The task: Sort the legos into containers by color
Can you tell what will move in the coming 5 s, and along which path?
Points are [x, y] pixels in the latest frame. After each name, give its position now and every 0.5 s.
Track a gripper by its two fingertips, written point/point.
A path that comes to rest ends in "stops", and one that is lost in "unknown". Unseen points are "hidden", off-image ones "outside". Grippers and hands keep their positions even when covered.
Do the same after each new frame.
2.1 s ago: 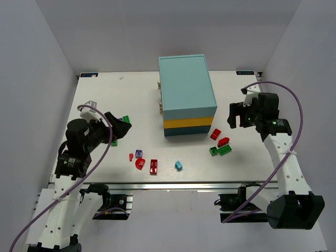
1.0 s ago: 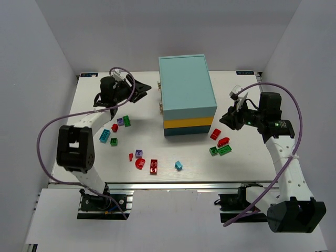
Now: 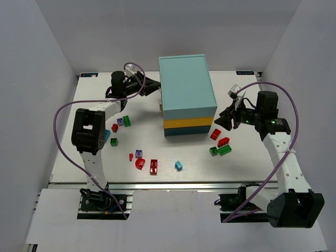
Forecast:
wide clear drawer: [161, 88] [159, 88] [154, 90] stops
small square green brick: [214, 151] [214, 151] [214, 151] [214, 151] [214, 151] [214, 151] [214, 151] [195, 139] [163, 115] [147, 91] [155, 103]
robot's left gripper: [160, 87]/[161, 84] [157, 87]/[158, 84] [144, 89]/[145, 85] [135, 90]/[138, 81] [115, 102]/[122, 93] [111, 129]/[121, 120] [111, 137]/[121, 127] [113, 146]/[124, 136] [109, 148]/[120, 138] stops
robot's right gripper: [214, 121]/[219, 114] [214, 120]/[219, 113] [213, 123]/[220, 114] [215, 142]/[217, 128] [221, 162]/[218, 146] [216, 160]/[212, 145] [213, 156]/[211, 150] [202, 144]/[199, 137] [155, 110]/[156, 103] [145, 92]/[148, 86] [146, 96]/[151, 86]

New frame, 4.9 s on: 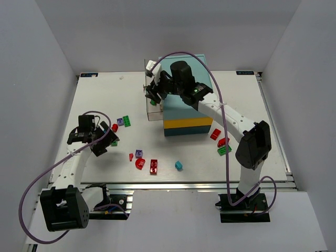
small square green brick: [114, 142] [114, 142] [114, 142] [115, 138] [120, 111] [138, 84] [155, 90] [156, 95] stops
robot's left gripper: [107, 150]/[118, 140] [106, 149]/[117, 139] [109, 145]/[117, 137] [112, 141]/[117, 136] [116, 111]/[120, 107] [137, 80]/[141, 76] [150, 87]/[157, 82] [147, 78]/[152, 75] [124, 114]/[134, 109] [117, 132]/[128, 126] [116, 138]/[128, 132]
robot's right gripper: [145, 95]/[150, 85] [161, 99]/[162, 98] [180, 118]/[183, 107] [187, 123]/[190, 114] [194, 125]/[197, 119] [198, 129]/[201, 124] [199, 134]/[207, 122] [203, 142]/[210, 131] [217, 161]/[218, 152] [230, 162]/[226, 152] [229, 153]/[225, 144]

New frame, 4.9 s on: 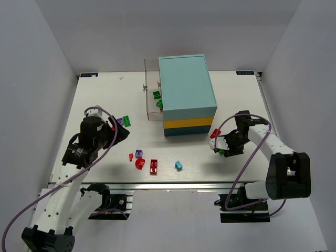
long green brick: [225, 150] [224, 149] [224, 149] [224, 149] [215, 147] [196, 134] [163, 104] [148, 94] hidden hidden hidden
robot's left gripper: [116, 138]/[128, 131] [118, 137]/[130, 130] [119, 136]/[131, 129] [120, 136]/[131, 129] [120, 138]/[131, 131] [119, 136]/[131, 129] [119, 134]/[130, 127] [118, 133]/[130, 126] [122, 132]/[132, 126] [125, 127]/[135, 123] [123, 125]/[133, 122]
robot's right gripper: [230, 154]/[226, 145] [227, 152]/[223, 143] [226, 153]/[223, 144] [226, 154]/[223, 148] [223, 157]/[221, 151] [195, 141]/[193, 134] [150, 96]/[152, 89] [147, 95]/[150, 89] [153, 94]/[155, 90] [179, 92]/[185, 82] [189, 93]/[196, 85]

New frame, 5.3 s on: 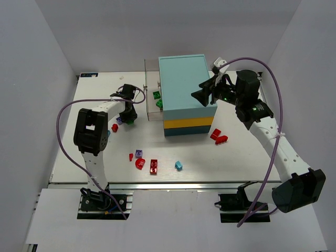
wide clear drawer: [153, 90] [153, 90] [153, 90] [153, 90] [153, 90] [153, 90] [156, 89] [159, 89] stops
flat green studded brick: [129, 120] [128, 110] [134, 78] [151, 82] [154, 88] [154, 87] [158, 87] hidden hidden hidden hidden
robot's left gripper: [126, 122]/[132, 120] [126, 111]/[131, 109] [137, 81]/[143, 79] [147, 84]/[153, 82] [149, 77]/[152, 76] [136, 81]/[136, 81] [144, 93]/[145, 92] [150, 90]/[155, 88] [155, 92]/[160, 90] [156, 95]/[161, 92] [149, 102]/[150, 101]
robot's right gripper: [192, 93]/[199, 85] [197, 93]/[199, 91] [197, 99]/[197, 99] [198, 102]/[198, 102] [198, 102]/[199, 100] [205, 97]/[205, 97] [207, 97]/[207, 97] [208, 98]/[208, 98] [209, 98]/[209, 98] [211, 97]/[211, 97] [207, 103]/[215, 97]

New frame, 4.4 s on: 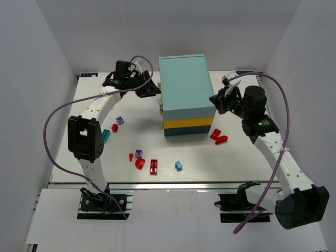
robot's left gripper: [156, 94]/[161, 92] [150, 101]/[152, 100] [152, 114]/[156, 111] [158, 112]/[161, 109] [161, 112]/[162, 109] [161, 111]/[162, 110] [160, 115]/[162, 112] [161, 117]/[164, 113] [162, 116]/[164, 112] [163, 115]/[164, 112] [153, 115]/[154, 113]
robot's right gripper: [210, 97]/[210, 97] [210, 99]/[213, 97] [203, 100]/[210, 92] [202, 103]/[208, 94] [202, 103]/[209, 95] [203, 104]/[209, 95] stops

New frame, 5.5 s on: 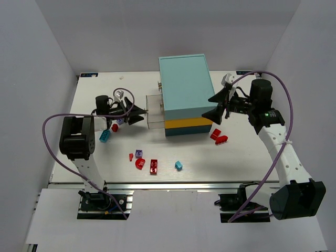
small light blue brick: [178, 166] [178, 166] [178, 166] hidden hidden hidden hidden hidden hidden [157, 114] [157, 114]
robot's left gripper: [143, 118]/[145, 112] [134, 114]/[139, 107] [120, 108]/[123, 106] [102, 132]/[114, 126] [98, 139]/[110, 131] [98, 142]/[111, 134] [97, 145]/[110, 137] [96, 142]/[109, 134] [96, 143]/[110, 136] [96, 138]/[110, 135] [100, 139]/[109, 138]
robot's right gripper: [202, 114]/[208, 100] [199, 144]/[196, 126] [193, 172]/[185, 156] [184, 174]/[175, 159] [178, 168]/[175, 163] [169, 158]/[166, 152] [144, 124]/[143, 117] [150, 112]/[149, 105] [154, 114]/[153, 100] [158, 116]/[158, 102] [166, 121]/[167, 107]

